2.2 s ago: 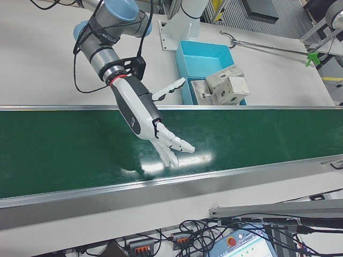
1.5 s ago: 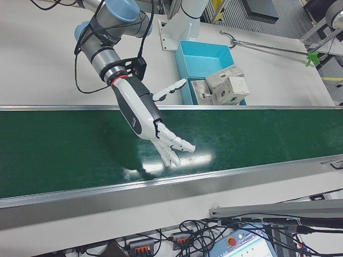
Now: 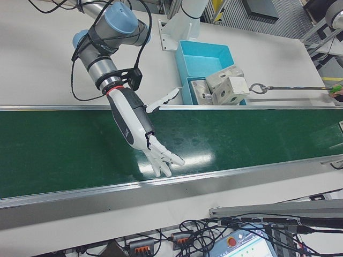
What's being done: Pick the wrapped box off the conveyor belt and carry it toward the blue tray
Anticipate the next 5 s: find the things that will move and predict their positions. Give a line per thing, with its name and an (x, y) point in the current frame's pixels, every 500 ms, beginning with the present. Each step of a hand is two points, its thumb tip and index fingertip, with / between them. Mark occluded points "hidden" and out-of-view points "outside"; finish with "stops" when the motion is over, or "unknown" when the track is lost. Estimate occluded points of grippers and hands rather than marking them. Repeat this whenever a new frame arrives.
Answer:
large wrapped beige box: (342, 127) (341, 127) (340, 128) (338, 128) (336, 127) (333, 127) (331, 126) (328, 125) (324, 125) (320, 125) (315, 125)
blue plastic tray: (207, 64) (207, 64) (207, 64) (207, 64) (207, 64) (207, 64) (207, 64) (209, 69) (215, 82) (221, 96) (221, 96)
blue plastic tray: (214, 97) (243, 97) (272, 97) (285, 89) (293, 78) (297, 71) stops
small beige box with holes: (224, 79) (252, 78) (280, 77) (289, 70) (294, 62) (297, 57) stops
small beige box with holes: (231, 92) (261, 91) (291, 90) (305, 80) (314, 67) (320, 59) stops
small wrapped grey box: (203, 95) (234, 95) (265, 94) (282, 89) (295, 83) (303, 79) stops
reacher tool with green handle: (297, 89) (307, 81) (317, 74) (312, 65) (304, 55) (298, 48) (298, 47) (297, 53) (296, 72) (295, 91) (295, 68)
white five-fingered robot hand: (178, 89)/(184, 163) (188, 88)/(196, 161) (197, 86)/(209, 158) (202, 88)/(214, 157) (205, 91)/(217, 157) (206, 95)/(217, 158) (206, 100)/(213, 159) (207, 102)/(210, 159) (209, 96)/(213, 157) (211, 90)/(216, 155) (210, 90)/(216, 156)
human hand: (334, 92)/(330, 95) outside outside outside outside (338, 61)/(335, 65) outside outside outside (340, 73)/(337, 78) outside

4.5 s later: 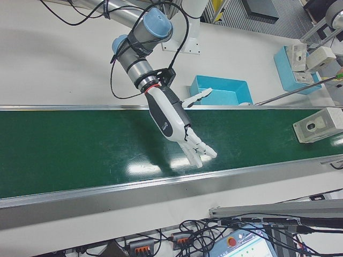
large wrapped beige box: (320, 125) (315, 126) (309, 126) (303, 126) (297, 126) (291, 126) (284, 127) (277, 127) (269, 127) (262, 128) (254, 128)
blue plastic tray: (297, 71) (297, 71) (297, 71) (298, 71) (300, 71) (316, 73) (327, 71) (325, 66) (315, 66) (305, 67) (294, 67)
small beige box with holes: (320, 59) (320, 59) (320, 59) (321, 60) (322, 60) (329, 83) (331, 100) (328, 100) (331, 101) (334, 103) (337, 104)
small wrapped grey box: (303, 79) (303, 79) (303, 79) (303, 79) (304, 79) (318, 83) (325, 84) (318, 82) (319, 87) (321, 92) (323, 98)
reacher tool with green handle: (295, 92) (295, 66) (296, 41) (290, 33) (279, 38) (274, 40) stops
white five-fingered robot hand: (211, 89)/(216, 155) (210, 90)/(216, 156) (209, 90)/(216, 157) (209, 90)/(216, 157) (209, 90)/(216, 156) (210, 92)/(217, 156) (211, 96)/(218, 155) (211, 98)/(217, 156) (213, 100)/(218, 157) (214, 102)/(218, 158) (216, 103)/(219, 158)
human hand: (340, 73)/(337, 78) outside outside outside (315, 47)/(310, 50) outside outside outside outside outside (329, 77)/(320, 73)

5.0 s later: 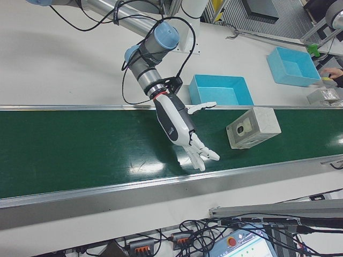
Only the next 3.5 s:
large wrapped beige box: (254, 128) (246, 128) (238, 128) (237, 121) (241, 110) (241, 98) (242, 85) (243, 77)
blue plastic tray: (294, 67) (283, 65) (273, 63) (263, 61) (253, 59) (244, 59) (234, 60) (228, 60)
reacher tool with green handle: (273, 41) (290, 44) (306, 47) (307, 48) (297, 49) (291, 47) (285, 46) (281, 45)
white five-fingered robot hand: (216, 103)/(219, 158) (221, 106)/(225, 157) (225, 108)/(231, 156) (227, 105)/(235, 145) (227, 98)/(237, 128) (234, 83)/(242, 114) (241, 68)/(247, 101) (245, 58)/(250, 92)
human hand: (329, 77)/(320, 73) outside outside outside outside outside outside (324, 60)/(318, 66)

